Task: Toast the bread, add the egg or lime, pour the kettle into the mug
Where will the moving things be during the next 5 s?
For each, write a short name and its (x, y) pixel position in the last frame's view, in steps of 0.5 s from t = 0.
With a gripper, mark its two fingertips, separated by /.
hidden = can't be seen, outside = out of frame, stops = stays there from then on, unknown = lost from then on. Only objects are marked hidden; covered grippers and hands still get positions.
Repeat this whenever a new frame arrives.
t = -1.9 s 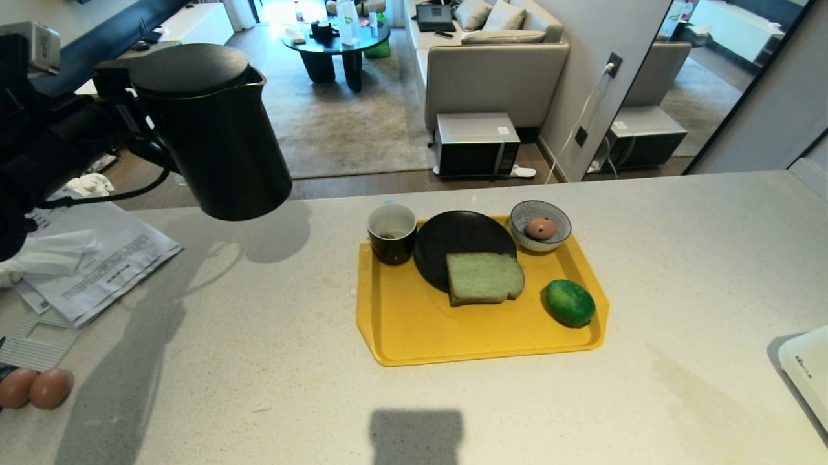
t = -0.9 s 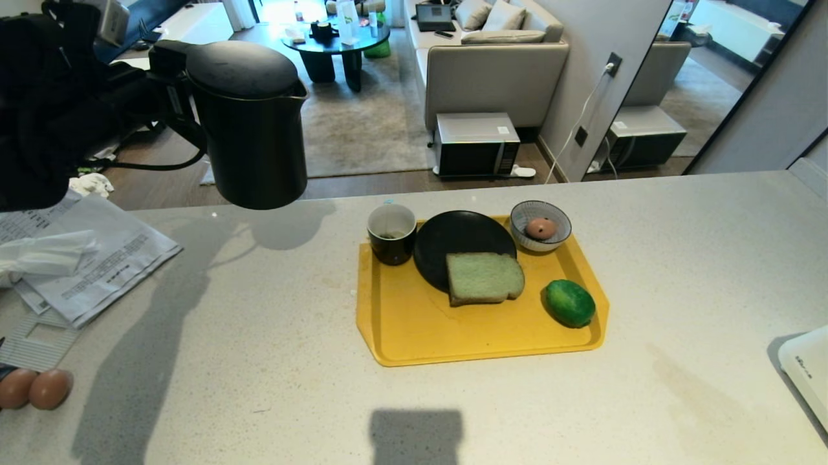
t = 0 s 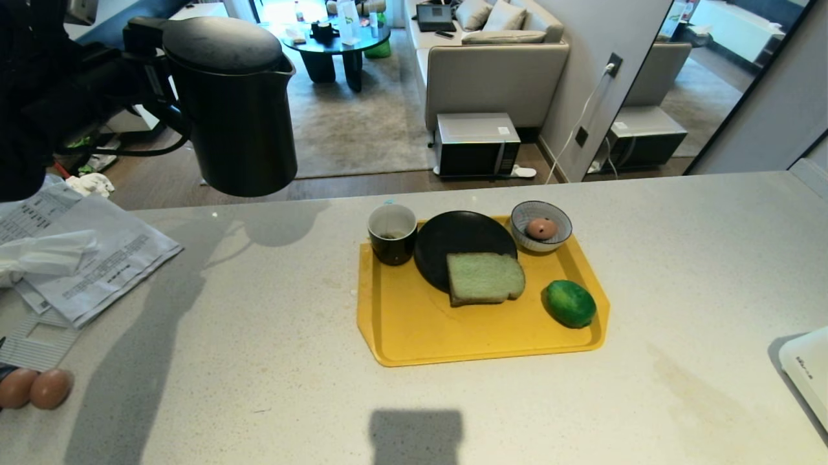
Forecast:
black electric kettle: (226, 103) (226, 105) (227, 103) (225, 105) (234, 120) (256, 123) (284, 142) (306, 159) (316, 166) (318, 170) (328, 174)
robot's left gripper: (159, 60)/(178, 63) (159, 60)/(178, 63) (157, 57)/(176, 60) (155, 55)/(175, 58) (173, 72)/(191, 78) (200, 61)/(217, 70) (242, 79)/(256, 90) (270, 96)/(283, 108) (290, 97)/(301, 111) (299, 100)/(307, 114) (310, 105)/(317, 119)

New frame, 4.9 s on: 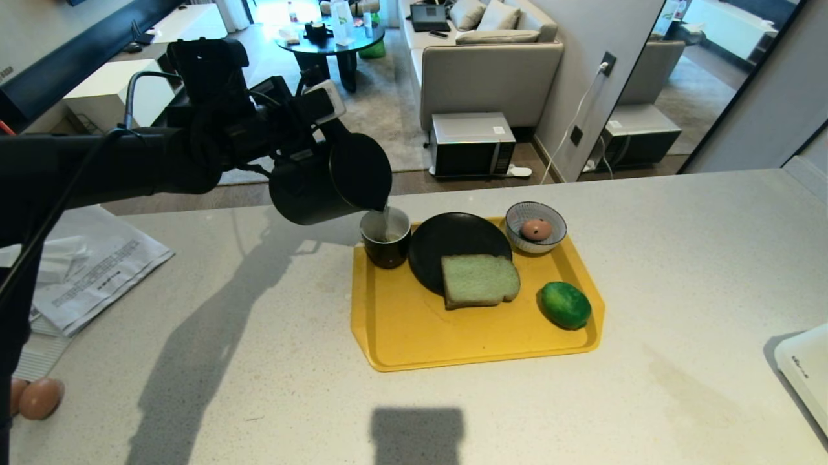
black electric kettle: (329, 173) (327, 177) (323, 180) (328, 176) (329, 161) (310, 126) (283, 109) (258, 118) (238, 167) (238, 196) (255, 218)
robot's left gripper: (310, 104)/(317, 118) (309, 108)/(316, 122) (308, 111)/(314, 125) (304, 110)/(312, 124) (298, 98)/(308, 111) (263, 55)/(277, 66) (195, 54)/(214, 60) (188, 86)/(205, 87) (168, 131)/(185, 132) (167, 163)/(183, 164) (187, 186)/(202, 187)

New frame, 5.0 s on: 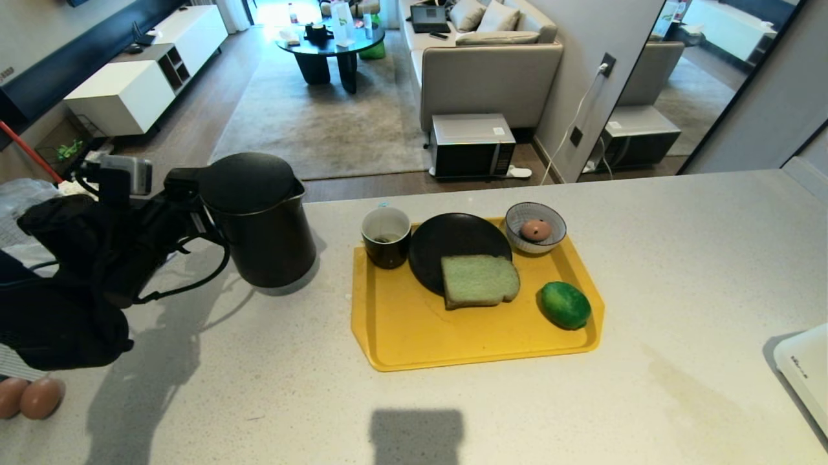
black electric kettle: (255, 218) (273, 234) (276, 235) (286, 235) (298, 231) stops
robot's left gripper: (187, 186)/(202, 187) (209, 200)/(222, 202) (213, 205)/(227, 206) (203, 209)/(243, 212) (209, 232)/(259, 237) (187, 236)/(247, 241) (139, 217)/(213, 220) (130, 204)/(172, 202) (127, 146)/(128, 146) (150, 79)/(151, 78) (226, 158)/(227, 158)

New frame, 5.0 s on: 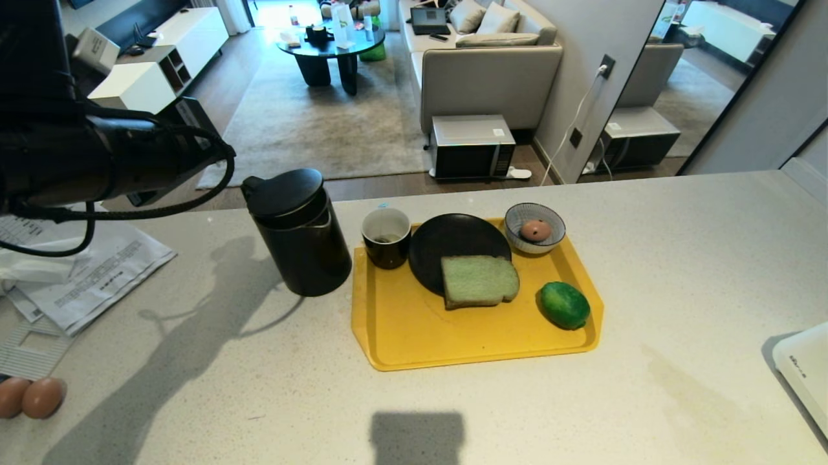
robot's left gripper: (226, 158)/(227, 158) (246, 188)/(247, 187) (259, 215)/(260, 214) (270, 222)/(271, 221) (256, 186)/(257, 185) (149, 100)/(150, 99) outside outside outside outside outside

